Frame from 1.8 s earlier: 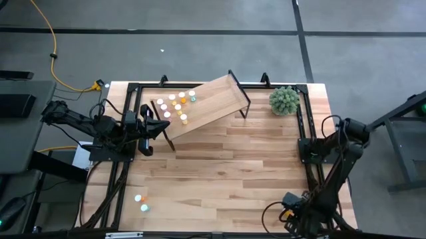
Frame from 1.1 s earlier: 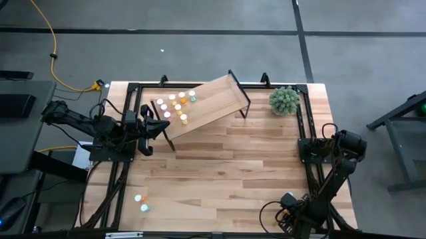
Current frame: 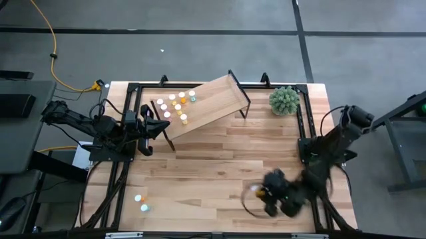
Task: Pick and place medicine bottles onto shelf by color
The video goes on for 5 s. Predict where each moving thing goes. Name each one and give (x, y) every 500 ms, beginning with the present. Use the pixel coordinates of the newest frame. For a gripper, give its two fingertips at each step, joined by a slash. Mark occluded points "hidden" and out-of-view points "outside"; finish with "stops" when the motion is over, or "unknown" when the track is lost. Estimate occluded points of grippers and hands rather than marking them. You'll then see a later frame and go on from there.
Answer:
orange medicine bottle with white cap: (258, 191) (220, 143) (212, 125) (209, 127) (206, 129) (206, 129) (206, 129) (204, 127) (196, 120) (195, 112) (195, 112)
robot's left gripper: (169, 123)/(169, 123) (168, 121)/(168, 121) (173, 117)/(173, 119) (194, 118)/(197, 129) (205, 122)/(207, 133) (208, 123)/(210, 132) (208, 124)/(209, 130) (207, 124)/(209, 129) (198, 114)/(200, 119) (196, 105)/(199, 109) (195, 104)/(198, 108)
robot's right gripper: (257, 196)/(258, 192) (219, 148)/(220, 144) (208, 129)/(209, 125) (203, 128)/(204, 124) (203, 131)/(203, 127) (203, 133)/(203, 128) (203, 133)/(203, 128) (203, 132)/(203, 127) (203, 130)/(205, 120) (194, 120)/(199, 110) (189, 115)/(195, 105)

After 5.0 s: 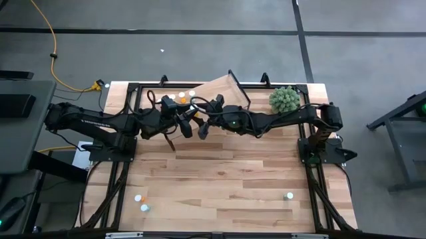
orange medicine bottle with white cap: (195, 112) (196, 110) (197, 109) (196, 108) (191, 106) (189, 105) (189, 105) stops
robot's left gripper: (195, 104)/(198, 108) (195, 104)/(198, 107) (193, 102)/(197, 107) (179, 97)/(183, 104) (170, 94)/(173, 102) stops
robot's right gripper: (189, 115)/(195, 105) (191, 112)/(194, 107) (192, 111)/(195, 107) (192, 115)/(194, 111) (189, 106)/(191, 102) (186, 107)/(187, 104) (187, 107)/(189, 103) (189, 110)/(190, 106) stops

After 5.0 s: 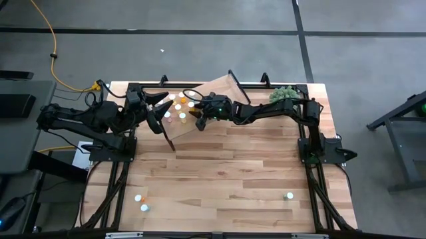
robot's left gripper: (169, 93)/(173, 100) (169, 93)/(173, 100) (169, 93)/(173, 100) (169, 93)/(173, 100) (169, 93)/(173, 100) (169, 93)/(173, 100) (169, 93)/(173, 100) (169, 93)/(173, 100) (169, 93)/(173, 100) (172, 97)/(174, 105) (177, 117)/(178, 125)
robot's right gripper: (189, 112)/(192, 106) (193, 113)/(196, 106) (198, 106)/(201, 100) (197, 109)/(197, 109) (195, 109)/(195, 109) (194, 110)/(194, 110) (193, 108)/(193, 108) (192, 109)/(192, 109) (195, 111)/(195, 111) (222, 115)/(222, 115) (246, 128)/(246, 128)

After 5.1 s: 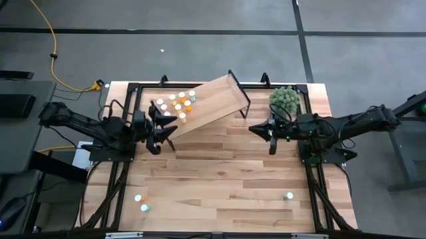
robot's left gripper: (177, 118)/(177, 126) (176, 118)/(177, 126) (176, 116)/(177, 124) (175, 114)/(177, 122) (175, 113)/(177, 121) stops
robot's right gripper: (248, 128)/(248, 128) (251, 126)/(251, 125) (283, 178)/(290, 171) (288, 194)/(298, 191) (284, 198)/(294, 195) (286, 197)/(293, 195) (287, 199)/(291, 197) (276, 189)/(279, 186) (232, 122)/(235, 118) (231, 110)/(234, 107) (235, 101)/(239, 99)

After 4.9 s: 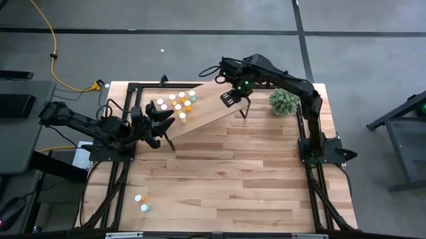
robot's right gripper: (235, 102)/(239, 99) (235, 102)/(239, 99) (241, 105)/(245, 103) (239, 105)/(243, 102) (237, 103)/(242, 99) (231, 97)/(236, 92) (247, 93)/(251, 88) (246, 103)/(250, 98) (242, 103)/(246, 98) (239, 102)/(243, 96) (237, 102)/(241, 96)

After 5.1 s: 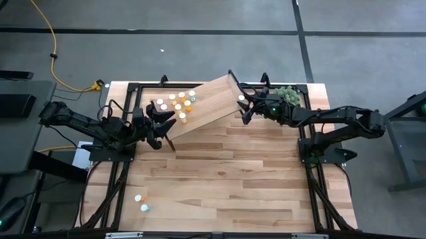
green medicine bottle with white cap: (241, 100) (241, 101) (240, 101) (227, 100) (205, 99) (198, 101) stops
robot's left gripper: (175, 113)/(176, 120) (175, 113)/(176, 120) (175, 113)/(176, 120) (174, 113)/(175, 120) (175, 114)/(175, 120) (175, 114)/(175, 120) (175, 115)/(175, 121) (175, 115)/(175, 121) (176, 117)/(175, 124) (178, 124)/(177, 131) (182, 129)/(182, 137)
robot's right gripper: (237, 101)/(241, 96) (237, 101)/(241, 96) (238, 101)/(241, 97) (228, 100)/(230, 96) (198, 100)/(200, 96) (195, 101)/(197, 97) (195, 101)/(197, 98) (195, 103)/(198, 98) (211, 110)/(213, 104) (235, 121)/(236, 115) (238, 124)/(239, 116)

